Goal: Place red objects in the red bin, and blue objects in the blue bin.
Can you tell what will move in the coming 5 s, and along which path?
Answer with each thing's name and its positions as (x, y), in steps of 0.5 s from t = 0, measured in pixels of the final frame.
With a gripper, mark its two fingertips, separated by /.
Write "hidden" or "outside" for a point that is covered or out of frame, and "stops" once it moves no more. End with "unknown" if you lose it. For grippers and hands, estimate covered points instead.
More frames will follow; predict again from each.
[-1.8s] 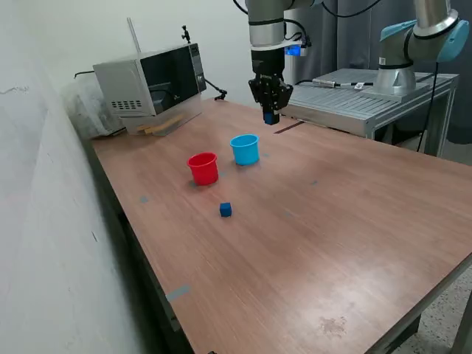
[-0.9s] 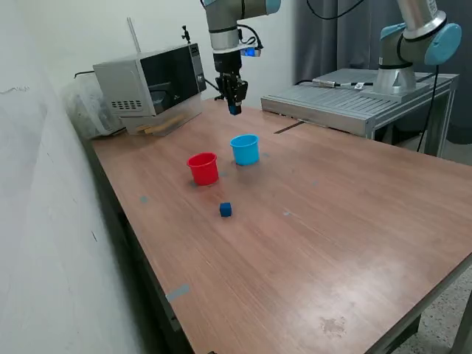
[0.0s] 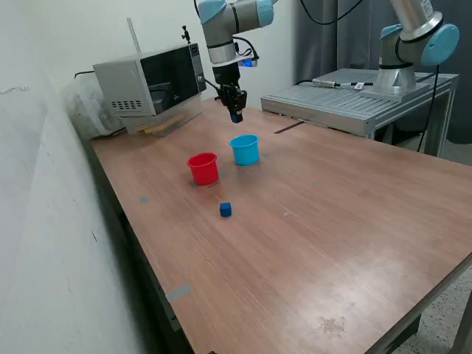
blue cube: (237, 117) (240, 125) (242, 128) hidden hidden hidden hidden hidden hidden hidden hidden
gripper: (237, 120)/(237, 120) (241, 128)/(241, 128) (242, 131)/(242, 131) (243, 131)/(243, 131) (235, 126)/(249, 131) (241, 128)/(267, 130) (261, 133)/(296, 131) (257, 148)/(292, 144) (242, 179)/(277, 173) (232, 197)/(266, 190) (220, 199)/(255, 195)

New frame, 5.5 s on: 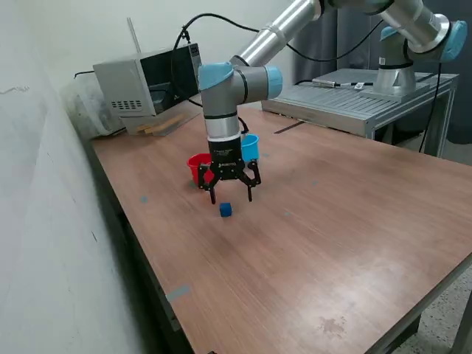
blue cube: (226, 209) (226, 209) (225, 210) (221, 210) (215, 193) (218, 164) (233, 133) (237, 124) (239, 120) (240, 117) (246, 120)
gripper: (216, 203)/(250, 200) (207, 208)/(240, 207) (203, 208)/(235, 208) (221, 214)/(221, 214) (213, 200)/(213, 200) (220, 163)/(220, 163) (236, 135)/(236, 135) (233, 119)/(233, 119) (231, 115)/(231, 115) (240, 119)/(240, 119) (247, 123)/(247, 123)

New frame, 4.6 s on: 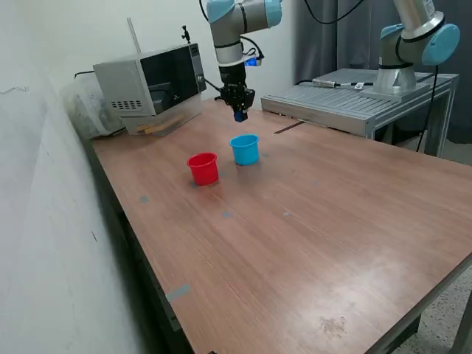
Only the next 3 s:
blue cube: (240, 116) (247, 121) (245, 126) (243, 131) hidden hidden hidden
gripper: (241, 119)/(241, 119) (248, 124)/(248, 124) (246, 129)/(246, 129) (243, 133)/(243, 133) (238, 127)/(257, 131) (266, 101)/(287, 105) (286, 55)/(304, 58)

